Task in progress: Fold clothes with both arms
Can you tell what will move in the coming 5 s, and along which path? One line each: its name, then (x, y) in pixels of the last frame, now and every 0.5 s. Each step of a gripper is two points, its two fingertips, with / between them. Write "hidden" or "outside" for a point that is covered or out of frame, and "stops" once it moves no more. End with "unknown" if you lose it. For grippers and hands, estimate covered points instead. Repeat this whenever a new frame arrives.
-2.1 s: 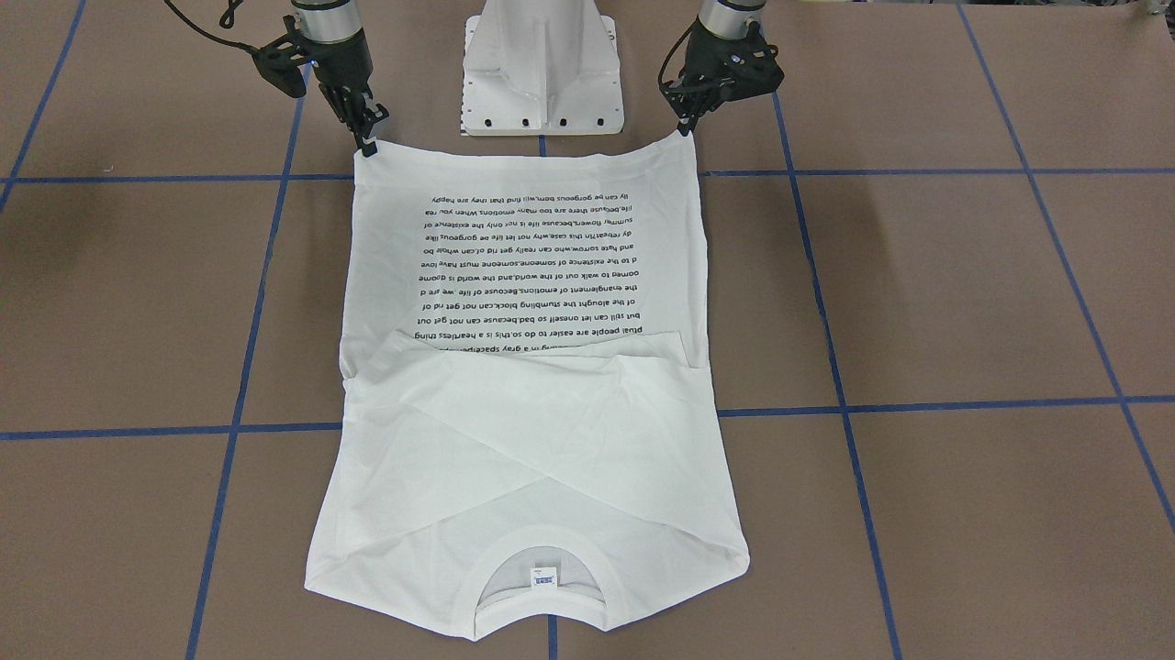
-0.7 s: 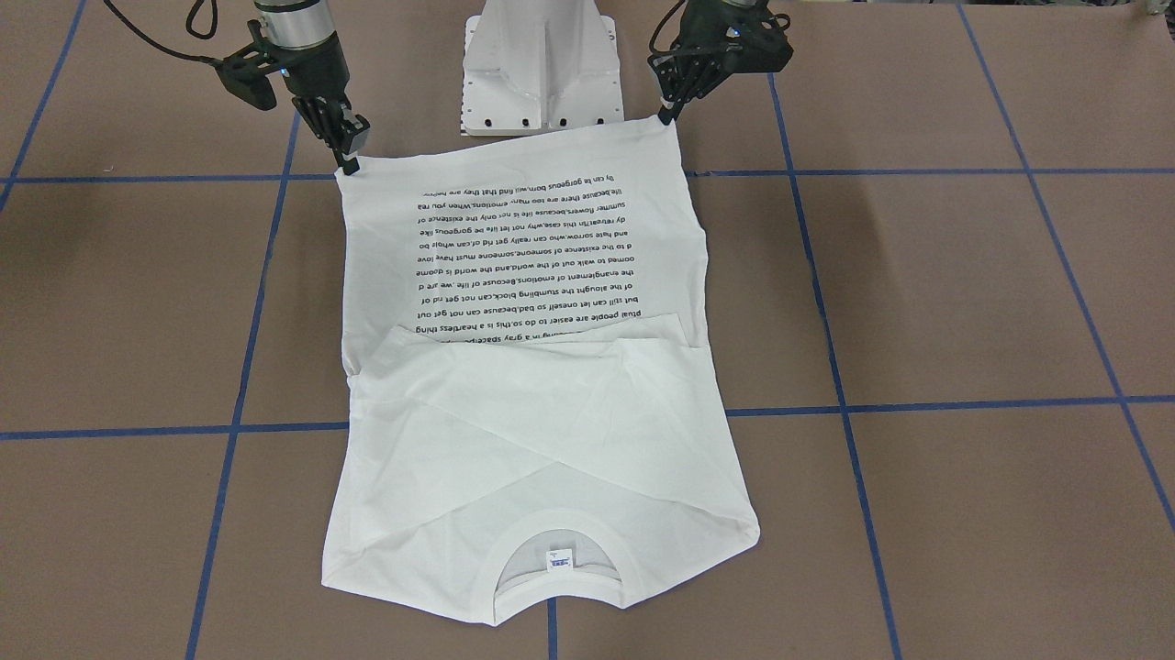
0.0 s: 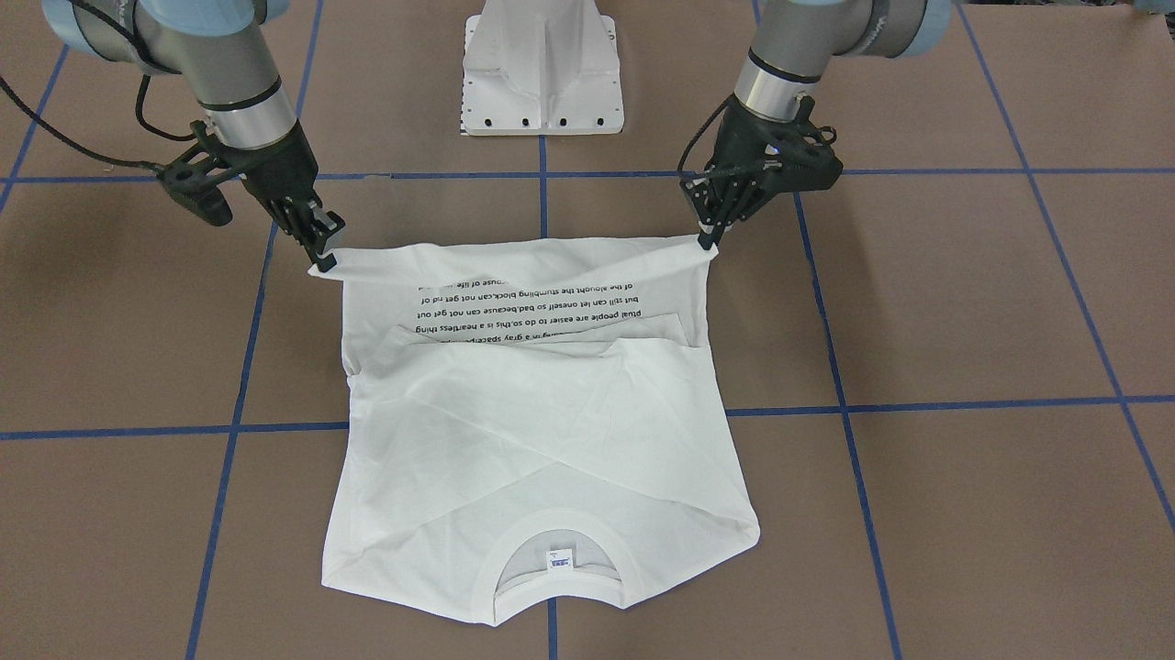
white T-shirt: (534, 424) (536, 438) (538, 451) (538, 455) (538, 458) (538, 460) stops
robot's left gripper: (715, 265)/(714, 266) (752, 352)/(751, 352) (744, 408)/(743, 409) (744, 436)/(743, 436) (738, 391)/(737, 391) (762, 386)/(761, 386) (768, 424)/(767, 424) (763, 471)/(762, 471) (756, 497)/(754, 497) (760, 505)/(759, 505) (766, 506)/(765, 507)
robot's right gripper: (325, 285)/(322, 284) (307, 372)/(304, 370) (320, 437)/(317, 435) (317, 468)/(313, 466) (289, 398)/(286, 396) (274, 404)/(270, 401) (286, 474)/(283, 472) (303, 513)/(300, 511) (310, 535)/(307, 533) (319, 539)/(316, 537) (327, 545)/(313, 537)

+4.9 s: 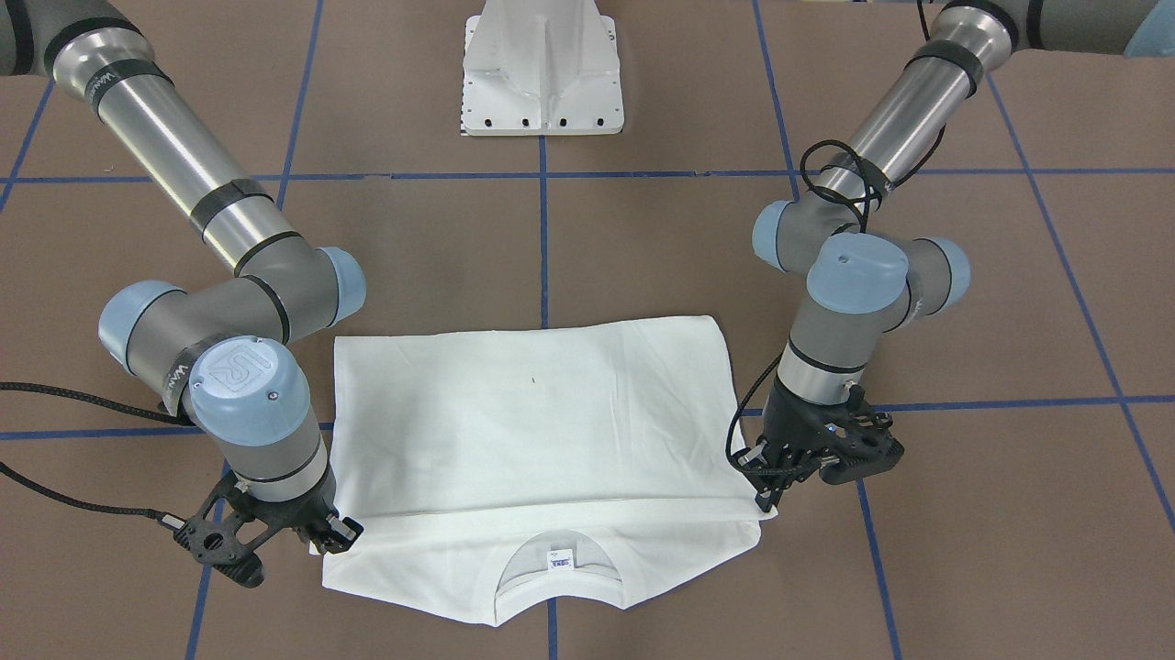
white T-shirt: (534, 467) (534, 467) (534, 467) (534, 467) (534, 467) (534, 467) (528, 458) (505, 417) (486, 375) (471, 331) (456, 286)
robot's left gripper: (765, 506)/(764, 507) (771, 506)/(762, 509) (793, 518)/(778, 523) (798, 523)/(782, 527) (799, 522)/(784, 527) (802, 521)/(787, 526) (803, 521)/(788, 525) (798, 515)/(783, 520) (775, 447)/(760, 450) (736, 378)/(722, 380) (690, 309)/(673, 313)
robot's right gripper: (323, 543)/(315, 538) (347, 555)/(306, 530) (344, 518)/(301, 491) (359, 391)/(323, 362) (369, 355)/(339, 327) (362, 361)/(335, 335) (354, 350)/(352, 347) (358, 280)/(357, 279) (385, 147)/(384, 147) (403, 88)/(391, 80) (399, 150)/(361, 120)

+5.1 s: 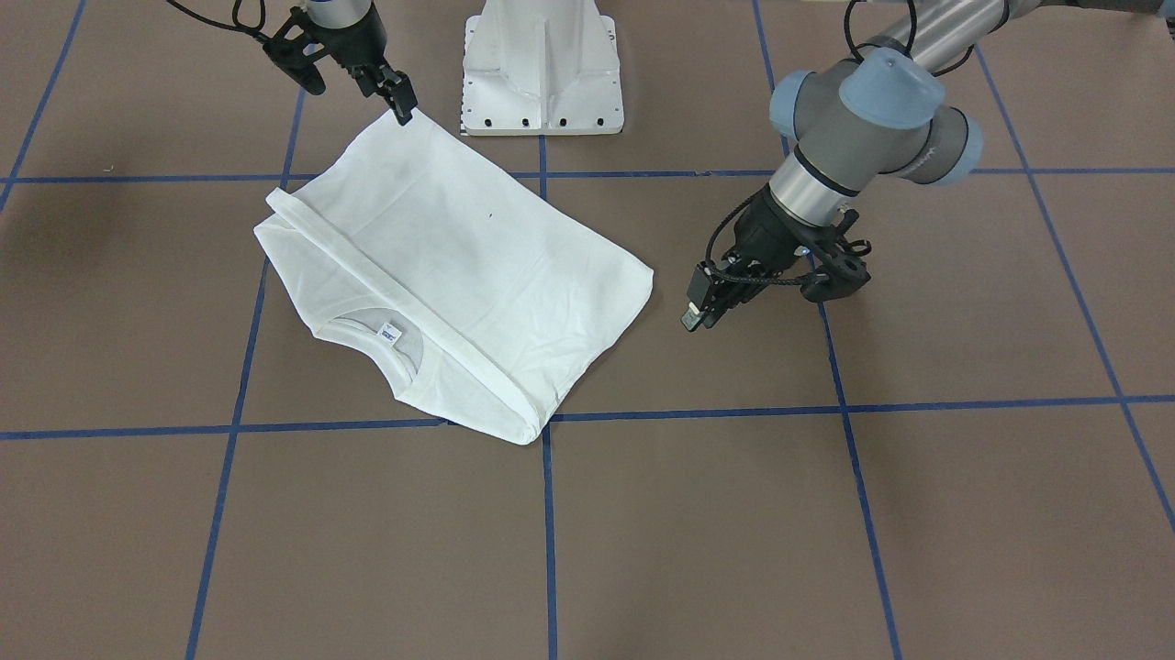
white T-shirt: (453, 280) (453, 279) (456, 280) (464, 285) (490, 318) (523, 363) (547, 396) stops
robot's left gripper: (684, 302)/(666, 306) (653, 270)/(630, 278) (650, 271)/(631, 277) (649, 287)/(647, 288) (676, 403)/(674, 403) (688, 522)/(685, 523) (692, 524)/(675, 532) (736, 458)/(720, 462) (763, 429)/(748, 432) stops
robot's right gripper: (396, 162)/(356, 131) (365, 257)/(326, 222) (364, 268)/(326, 232) (364, 269)/(326, 233) (365, 270)/(326, 233) (369, 270)/(330, 234) (415, 276)/(370, 243) (470, 239)/(411, 227) (480, 218)/(419, 221) (481, 216)/(423, 224) (495, 221)/(438, 229)

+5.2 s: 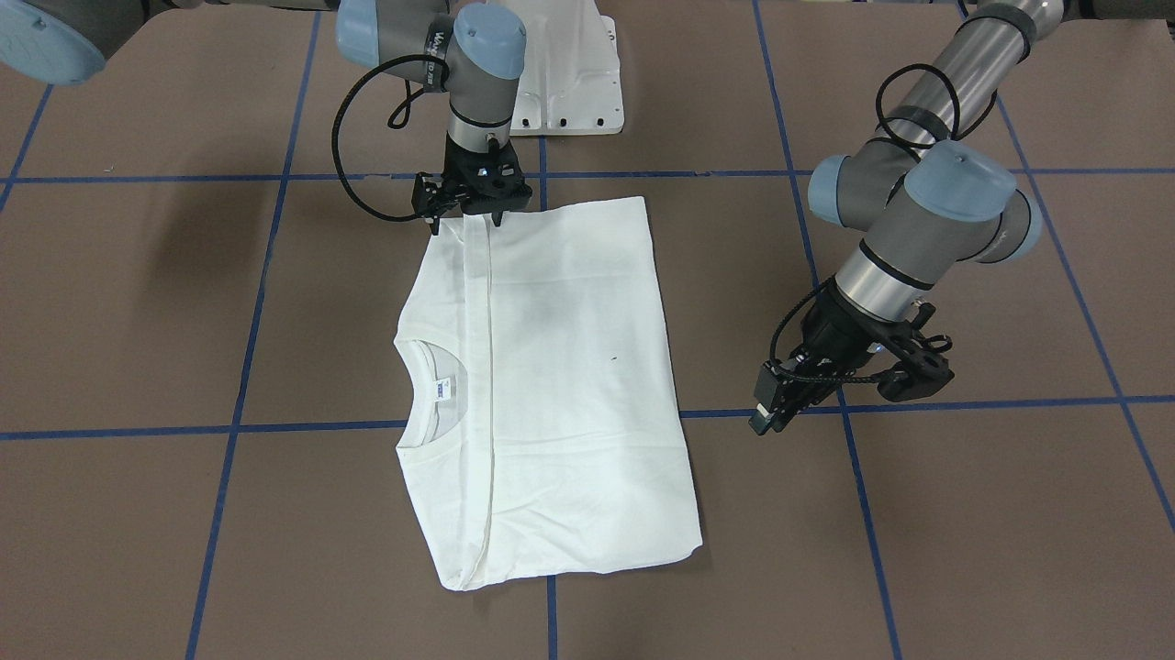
robot's right gripper: (493, 223)/(436, 232) (465, 231)/(409, 239) (422, 231)/(363, 239) (448, 223)/(385, 218) (487, 228)/(445, 200) (485, 237)/(459, 203) (478, 243)/(456, 208) (477, 246)/(456, 213) (474, 247)/(459, 223) (469, 240)/(464, 232) (465, 229)/(464, 227)

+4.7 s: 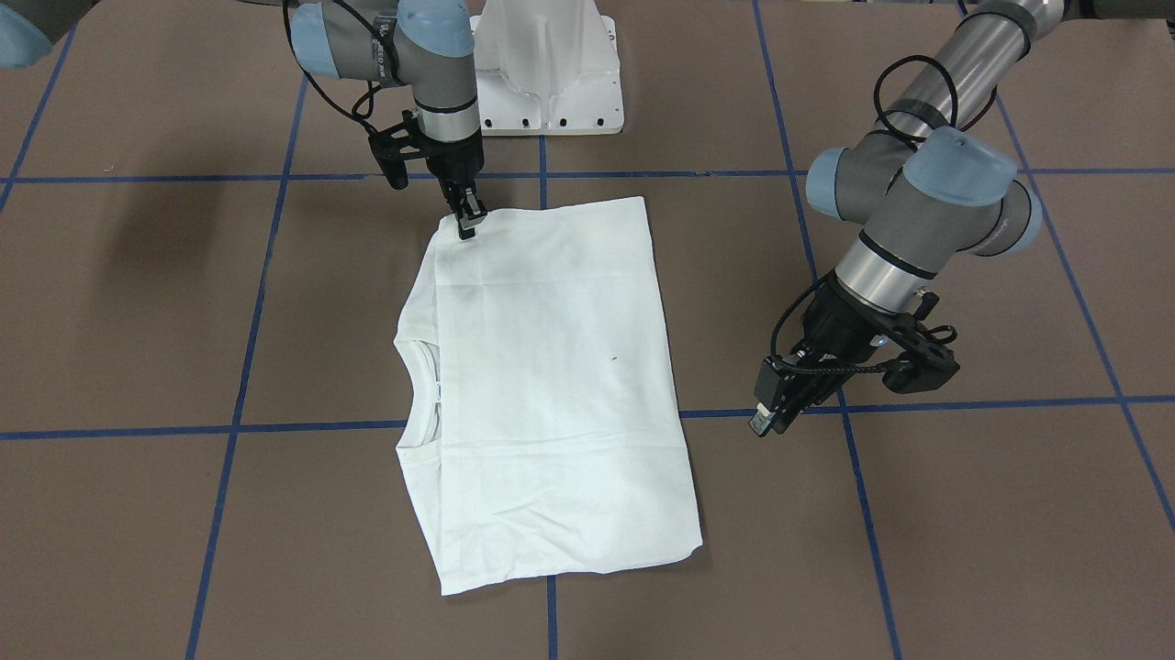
white T-shirt: (547, 396) (546, 391) (546, 387) (545, 383) (545, 382) (545, 382) (545, 376) (543, 355) (540, 335) (540, 340) (541, 353)
robot's left gripper: (773, 430)/(756, 432) (754, 401)/(738, 404) (693, 303)/(680, 305) (659, 221)/(646, 225) (651, 200)/(635, 205) (648, 196)/(633, 200) (639, 196)/(637, 197) (630, 183)/(630, 183) (622, 112)/(621, 112) (607, 108)/(607, 108) (622, 206)/(622, 206)
robot's right gripper: (467, 237)/(466, 235) (464, 224)/(463, 222) (467, 215)/(466, 213) (468, 212)/(467, 211) (469, 211)/(468, 210) (470, 211)/(469, 209) (471, 210)/(469, 208) (469, 205)/(467, 203) (451, 160)/(450, 158) (444, 170)/(443, 168) (440, 248)/(439, 246)

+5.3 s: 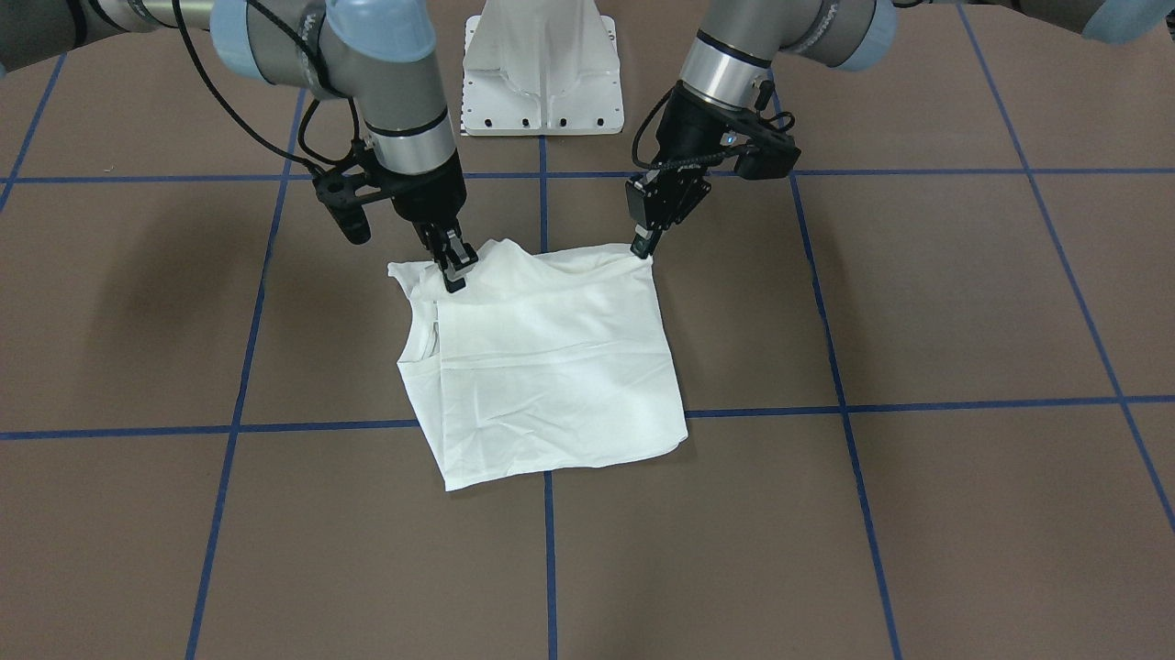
white T-shirt: (542, 361) (545, 373) (549, 383) stops
robot's left gripper: (644, 280)/(644, 280) (659, 361)/(659, 361) (670, 405)/(669, 405) (692, 428)/(690, 429) (747, 459)/(727, 466) (810, 456)/(786, 457) (1017, 442)/(966, 430) outside/(1119, 356) outside outside outside
robot's right gripper: (460, 309)/(459, 307) (471, 378)/(470, 376) (481, 425)/(479, 422) (481, 461)/(462, 440) (386, 517)/(336, 475) (234, 536)/(174, 504) outside outside outside outside outside

